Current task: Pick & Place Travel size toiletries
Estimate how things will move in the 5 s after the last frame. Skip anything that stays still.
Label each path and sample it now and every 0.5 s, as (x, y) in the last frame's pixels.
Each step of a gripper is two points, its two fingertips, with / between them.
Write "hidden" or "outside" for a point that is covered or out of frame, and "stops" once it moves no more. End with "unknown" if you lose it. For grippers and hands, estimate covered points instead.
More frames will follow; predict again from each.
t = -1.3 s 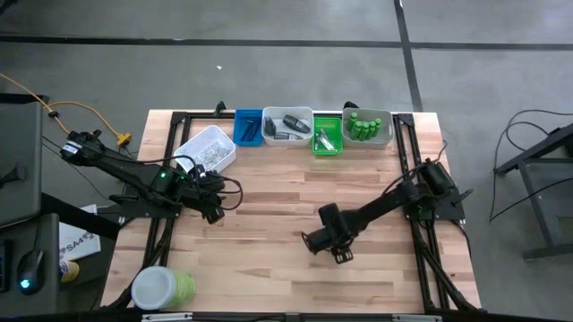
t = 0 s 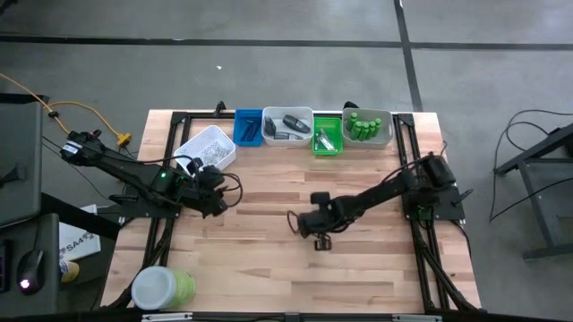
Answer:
small slim toiletry item: hidden hidden (274, 204) (271, 204) (271, 204) (270, 202) (262, 190) hidden hidden hidden hidden
robot's left gripper: (223, 178)/(228, 186) (248, 183)/(250, 193) (265, 188)/(268, 206) (271, 193)/(274, 210) (272, 200)/(273, 208) (273, 205)/(273, 205) (272, 201)/(272, 201) (234, 154)/(234, 154) (213, 149)/(213, 149) (209, 147)/(218, 153) (210, 154)/(220, 162)
robot's right gripper: (315, 226)/(315, 226) (290, 207)/(290, 207) (275, 203)/(275, 202) (273, 203)/(273, 203) (273, 204)/(273, 203) (273, 204)/(273, 204) (274, 211)/(274, 201) (284, 207)/(287, 190) (284, 206)/(287, 189) (285, 206)/(288, 190) (291, 208)/(295, 193)

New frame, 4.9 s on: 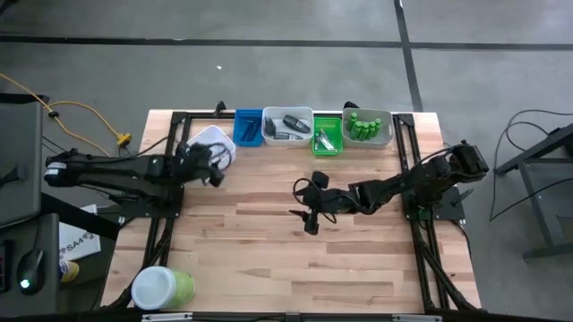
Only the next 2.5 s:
robot's left gripper: (211, 151)/(220, 159) (209, 162)/(216, 171) (220, 175)/(223, 186) (223, 187)/(222, 200) (223, 204)/(219, 218) (227, 193)/(224, 207)
robot's right gripper: (289, 209)/(292, 194) (320, 196)/(323, 182) (347, 195)/(347, 182) (349, 207)/(347, 192) (349, 209)/(345, 194) (347, 204)/(344, 191)

